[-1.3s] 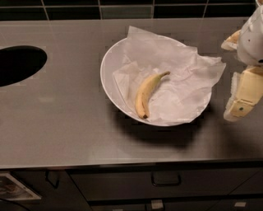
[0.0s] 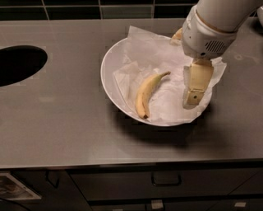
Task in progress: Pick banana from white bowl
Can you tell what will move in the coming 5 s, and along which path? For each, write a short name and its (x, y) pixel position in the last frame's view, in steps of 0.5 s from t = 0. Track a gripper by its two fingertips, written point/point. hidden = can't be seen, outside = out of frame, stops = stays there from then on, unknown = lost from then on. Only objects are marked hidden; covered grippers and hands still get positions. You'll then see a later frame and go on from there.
robot gripper: (172, 43)/(188, 107) (153, 52)/(170, 101) (146, 61)/(162, 96) (146, 62)/(162, 96) (144, 65)/(160, 97) (140, 71)/(157, 100) (138, 74)/(154, 102) (140, 79)/(153, 101) (140, 80)/(154, 101) (140, 80)/(154, 102) (141, 80)/(155, 103)

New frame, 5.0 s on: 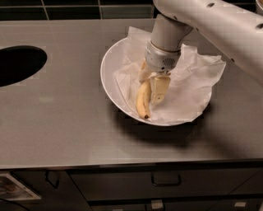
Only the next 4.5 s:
yellow banana: (148, 93) (147, 94) (147, 95) (147, 95) (145, 94) (147, 93) (151, 90) (158, 88) (161, 82) (162, 75)
white paper liner: (167, 77) (168, 79) (169, 80) (170, 81) (168, 80) (167, 81) (166, 81) (160, 80) stops
robot gripper: (141, 80)/(155, 103) (142, 81)/(154, 102) (143, 83)/(152, 100) (144, 83)/(151, 98) (145, 82)/(152, 94) (149, 79)/(154, 92) (154, 75)/(158, 89) (160, 73)/(164, 88) (162, 64)/(166, 81) (162, 56)/(166, 75)

